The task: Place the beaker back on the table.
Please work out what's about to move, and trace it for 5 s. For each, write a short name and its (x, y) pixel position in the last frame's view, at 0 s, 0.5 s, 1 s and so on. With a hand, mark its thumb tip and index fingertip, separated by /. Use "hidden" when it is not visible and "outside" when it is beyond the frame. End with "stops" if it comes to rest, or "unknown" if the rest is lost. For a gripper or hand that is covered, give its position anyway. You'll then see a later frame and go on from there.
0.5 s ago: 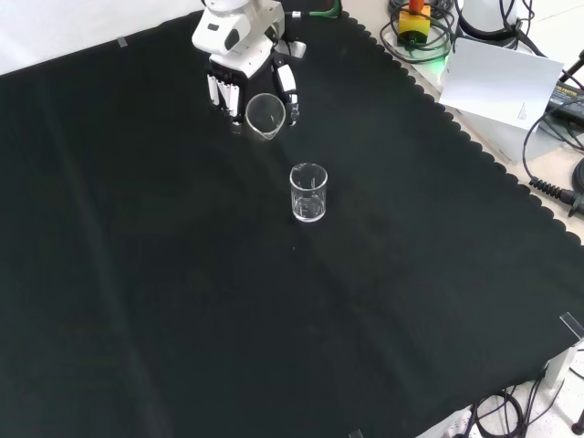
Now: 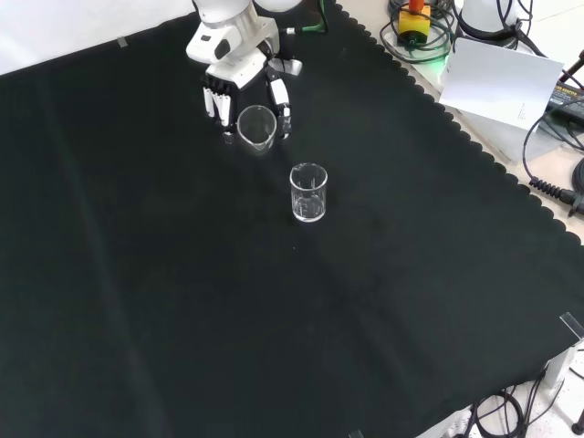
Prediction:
clear glass beaker with spout: (256, 130) (252, 142) (248, 154) (248, 171) (245, 173) (243, 175) (240, 177) (242, 183) (240, 183) (235, 183) (235, 183)
white and black robot hand: (285, 136)/(229, 141) (280, 145)/(227, 152) (276, 154)/(224, 164) (276, 170)/(225, 182) (273, 172)/(223, 183) (269, 174)/(220, 185) (266, 176)/(217, 187) (269, 184)/(221, 195) (268, 185)/(218, 195) (260, 182)/(208, 193) (260, 163)/(205, 171)

